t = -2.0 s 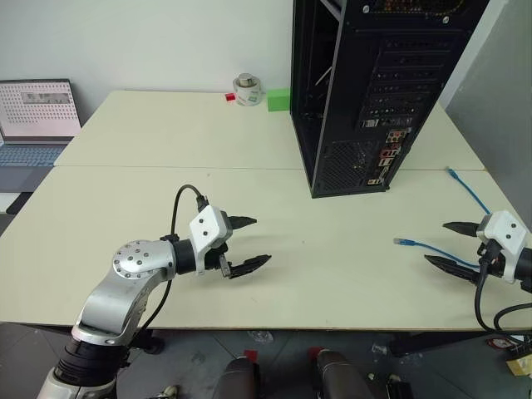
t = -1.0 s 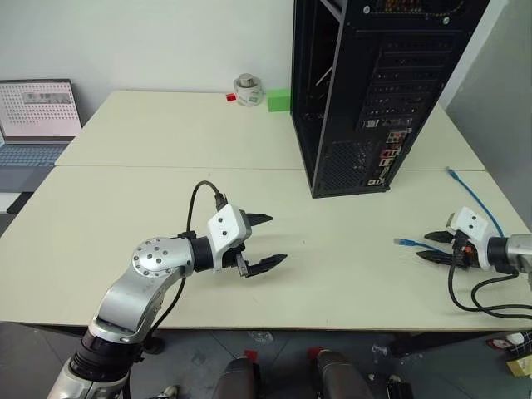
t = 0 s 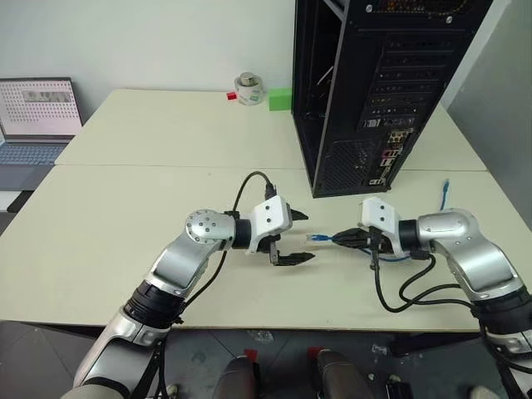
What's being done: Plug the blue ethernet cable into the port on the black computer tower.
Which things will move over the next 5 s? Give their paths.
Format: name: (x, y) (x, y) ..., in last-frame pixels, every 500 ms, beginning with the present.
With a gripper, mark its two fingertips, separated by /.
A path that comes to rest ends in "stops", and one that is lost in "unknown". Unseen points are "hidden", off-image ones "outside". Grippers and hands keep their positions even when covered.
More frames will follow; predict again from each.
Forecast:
blue ethernet cable: (391, 234) (387, 235) (385, 236) (383, 234) (380, 232) (378, 232) (377, 233) (389, 229) (416, 224) (422, 216) (422, 212)
left gripper: (308, 218)/(315, 255) (309, 225)/(313, 252) (311, 232)/(312, 246) (313, 234)/(312, 242) (312, 225)/(310, 235) (310, 220)/(309, 227) (310, 219)/(309, 231) (294, 204)/(301, 237) (310, 171)/(331, 204) (321, 169)/(347, 201) (323, 172)/(350, 204)
right gripper: (332, 237)/(332, 240) (328, 236)/(327, 243) (324, 235)/(323, 247) (332, 223)/(329, 242) (322, 220)/(317, 237) (316, 219)/(311, 229) (314, 219)/(310, 226) (337, 207)/(333, 211) (380, 179)/(376, 183) (395, 167)/(390, 169) (396, 162)/(391, 163)

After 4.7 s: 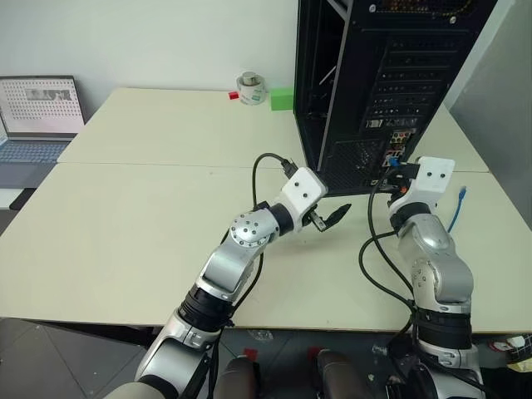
right gripper: (397, 164)/(392, 165) (396, 160)/(391, 162) (396, 159)/(391, 160) (394, 158)/(389, 160) (392, 157)/(387, 158) (393, 156)/(388, 158) (394, 155)/(389, 157) (393, 156)/(388, 158) stops

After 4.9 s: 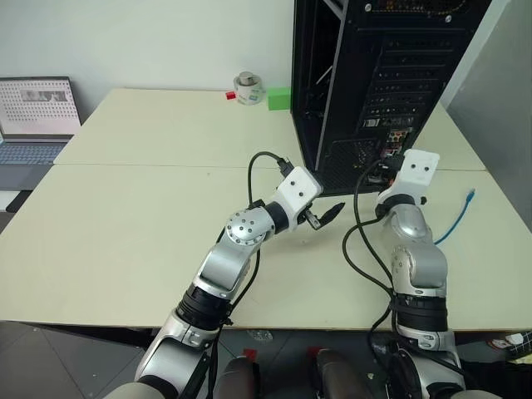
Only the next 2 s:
left gripper: (319, 170)/(345, 202) (319, 170)/(345, 202) (319, 170)/(345, 202) (314, 169)/(339, 200) (306, 167)/(331, 197)
right gripper: (391, 155)/(386, 156) (385, 152)/(380, 154) (385, 152)/(377, 154) (394, 159)/(377, 162) (402, 168)/(382, 172)

